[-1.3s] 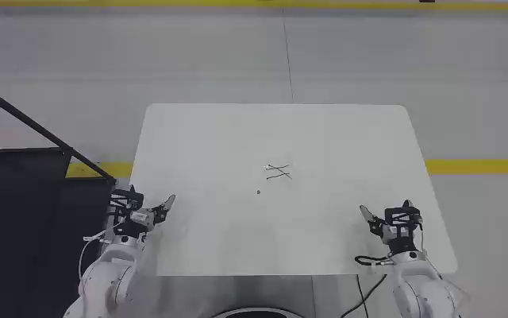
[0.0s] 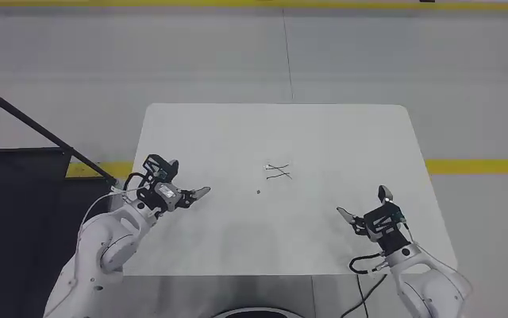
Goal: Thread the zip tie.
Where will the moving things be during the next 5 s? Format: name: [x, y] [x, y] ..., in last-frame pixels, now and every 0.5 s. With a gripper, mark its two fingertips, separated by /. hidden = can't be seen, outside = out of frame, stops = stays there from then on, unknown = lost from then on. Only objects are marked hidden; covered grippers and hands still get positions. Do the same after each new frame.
robot's left gripper: [173, 161]/[210, 190] [214, 155]/[243, 183] [218, 150]/[246, 183] [229, 146]/[259, 182] [236, 153]/[266, 186] [237, 162]/[274, 177] [238, 165]/[276, 177] [244, 166]/[276, 167] [255, 164]/[272, 163] [260, 165]/[273, 164] [264, 165]/[271, 164]

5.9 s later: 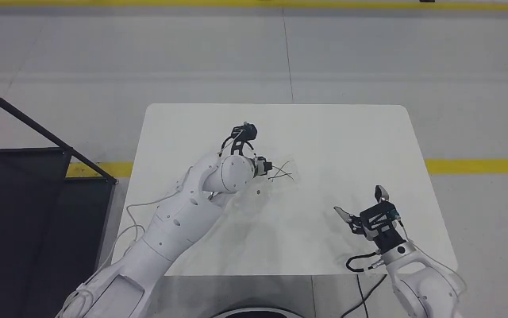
robot's left gripper: [263, 165]/[272, 164] [260, 157]/[275, 161] [275, 157]/[289, 167] [266, 151]/[301, 180] [274, 156]/[294, 175] [278, 164]/[285, 171] stops

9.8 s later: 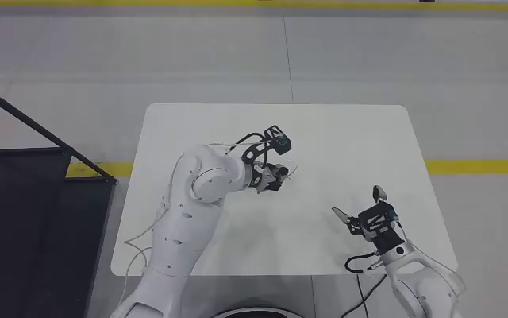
black zip tie: [287, 176] [283, 179] [285, 180] [285, 180] [284, 183] [286, 184] [287, 183] [292, 181] [302, 181] [304, 183] [301, 189]
robot's left gripper: [287, 177]/[287, 177] [283, 179]/[283, 179] [287, 179]/[287, 179] [285, 179]/[285, 180] [286, 182]/[286, 182] [288, 182]/[288, 183] [287, 183]/[288, 183] [285, 175]/[290, 183] [261, 162]/[277, 182] [261, 169]/[274, 185] [267, 172]/[268, 169]
robot's right gripper: [331, 210]/[377, 186] [302, 219]/[340, 187] [295, 214]/[328, 184] [303, 206]/[316, 184] [297, 194]/[308, 175] [293, 183]/[298, 173] [292, 177]/[292, 176] [296, 174]/[296, 174] [311, 177]/[311, 177] [311, 178]/[311, 178] [307, 193]/[307, 193]

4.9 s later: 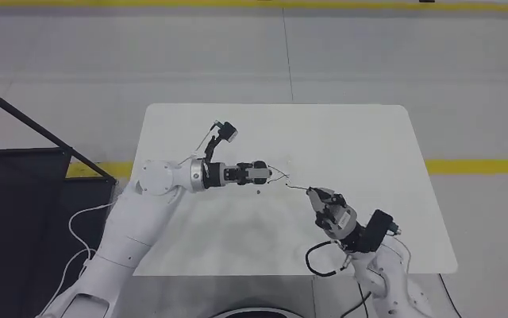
black zip tie: [302, 188] [295, 192] [288, 196] [283, 198] [283, 196] [282, 196] [280, 197] [279, 198] [277, 207] stops
robot's left gripper: [266, 171]/[269, 172] [272, 186]/[275, 174] [276, 189]/[278, 176] [285, 188]/[286, 181] [285, 190]/[286, 184] [287, 190]/[287, 185] [287, 188]/[287, 187] [285, 184]/[285, 184] [285, 193]/[285, 193] [286, 198]/[286, 198] [283, 194]/[283, 194]
robot's right gripper: [309, 188]/[309, 188] [294, 201]/[294, 201] [288, 205]/[288, 204] [277, 208]/[278, 208] [278, 204]/[279, 204] [276, 205]/[277, 205] [276, 205]/[276, 205] [270, 206]/[281, 203] [290, 214]/[350, 202] [300, 220]/[359, 194] [299, 228]/[353, 191]

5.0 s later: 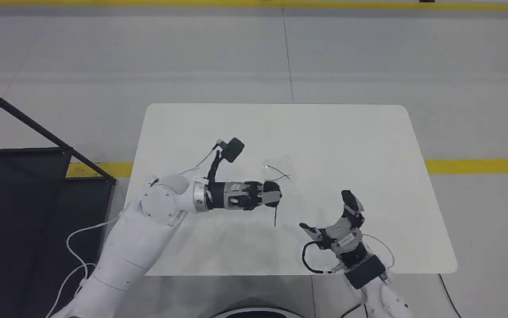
black zip tie: [275, 208] [250, 174] [242, 173] [228, 166] stops
robot's left gripper: [283, 194]/[283, 194] [246, 157]/[246, 157] [242, 152]/[242, 152] [227, 152]/[227, 152] stops
robot's right gripper: [299, 228]/[353, 191] [263, 219]/[300, 174] [257, 214]/[288, 172] [255, 213]/[277, 174] [259, 199]/[276, 169] [263, 187]/[270, 174] [263, 186]/[269, 174] [265, 179]/[265, 178] [261, 188]/[268, 174] [262, 187]/[269, 175] [265, 180]/[265, 180]

